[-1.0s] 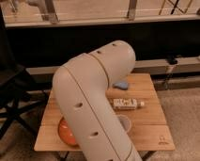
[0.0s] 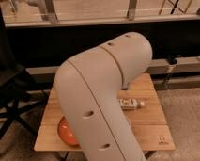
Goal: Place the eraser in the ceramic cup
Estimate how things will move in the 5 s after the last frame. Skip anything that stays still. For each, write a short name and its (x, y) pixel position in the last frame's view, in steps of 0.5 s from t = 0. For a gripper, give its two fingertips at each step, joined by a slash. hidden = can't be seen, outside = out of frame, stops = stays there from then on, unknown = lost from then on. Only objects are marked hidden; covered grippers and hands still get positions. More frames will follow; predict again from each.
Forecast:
black and white striped eraser: hidden hidden hidden hidden hidden hidden hidden (108, 111) (111, 117) (115, 122) (117, 125)
robot's right gripper: (86, 91)/(85, 91) (90, 93)/(89, 93) (93, 95)/(92, 96) (98, 98)/(96, 98) (100, 100)/(99, 100) (103, 102)/(102, 102) (106, 101)/(104, 101) (108, 103)/(107, 103) (110, 108)/(109, 108) (115, 113)/(114, 113) (117, 116)/(116, 116)

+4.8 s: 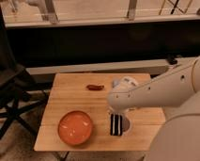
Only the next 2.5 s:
black and white striped eraser: (116, 124) (118, 126) (119, 128) (119, 128) (120, 129) (120, 129)
robot's right gripper: (117, 115)/(115, 114) (119, 118)/(117, 118) (120, 119)/(118, 119) (126, 120)/(112, 118) (129, 120)/(106, 116) (128, 120)/(105, 117)

